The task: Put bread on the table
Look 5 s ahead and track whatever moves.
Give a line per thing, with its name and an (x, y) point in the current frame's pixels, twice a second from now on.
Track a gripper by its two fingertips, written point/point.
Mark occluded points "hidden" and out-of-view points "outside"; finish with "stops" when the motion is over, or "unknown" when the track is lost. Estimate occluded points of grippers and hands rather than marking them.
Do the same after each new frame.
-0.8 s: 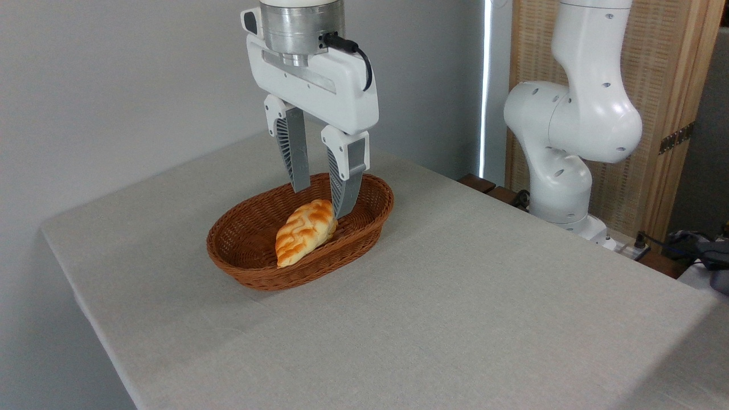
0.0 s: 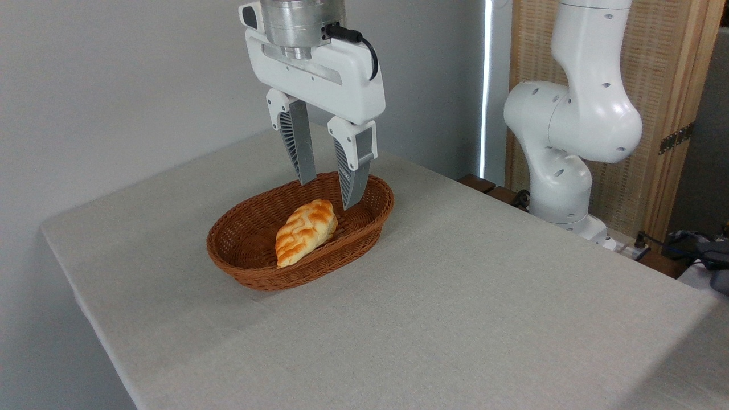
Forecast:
braided golden bread loaf: (305, 231) (305, 231) (305, 231) (305, 231) (305, 231) (297, 230) (293, 229) (293, 232) (291, 231) (287, 223) (330, 205)
robot gripper: (306, 183)/(349, 208) (308, 183)/(350, 210) (303, 182)/(352, 199) (284, 200)/(335, 210) (293, 214)/(338, 223) (284, 223)/(332, 236) (281, 224)/(328, 238) (288, 225)/(315, 234) (287, 222)/(309, 231) (282, 212)/(304, 221) (326, 194)/(345, 205)

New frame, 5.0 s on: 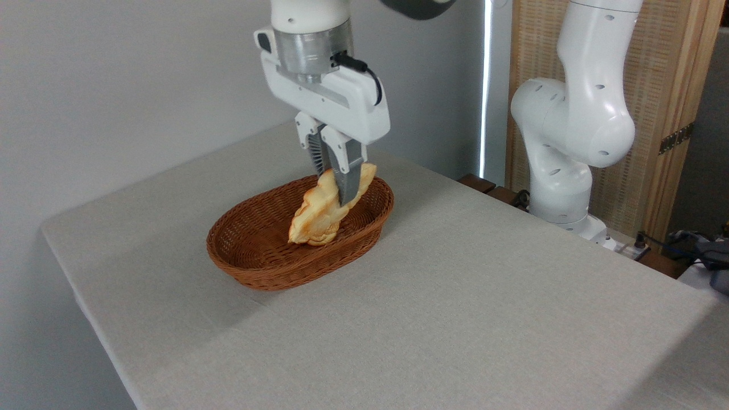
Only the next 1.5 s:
braided golden bread loaf: (330, 205) (333, 235) (335, 265) (337, 289)
robot gripper: (326, 194)/(345, 205) (334, 192)/(361, 207) (341, 190)/(377, 210) (347, 188)/(390, 212)

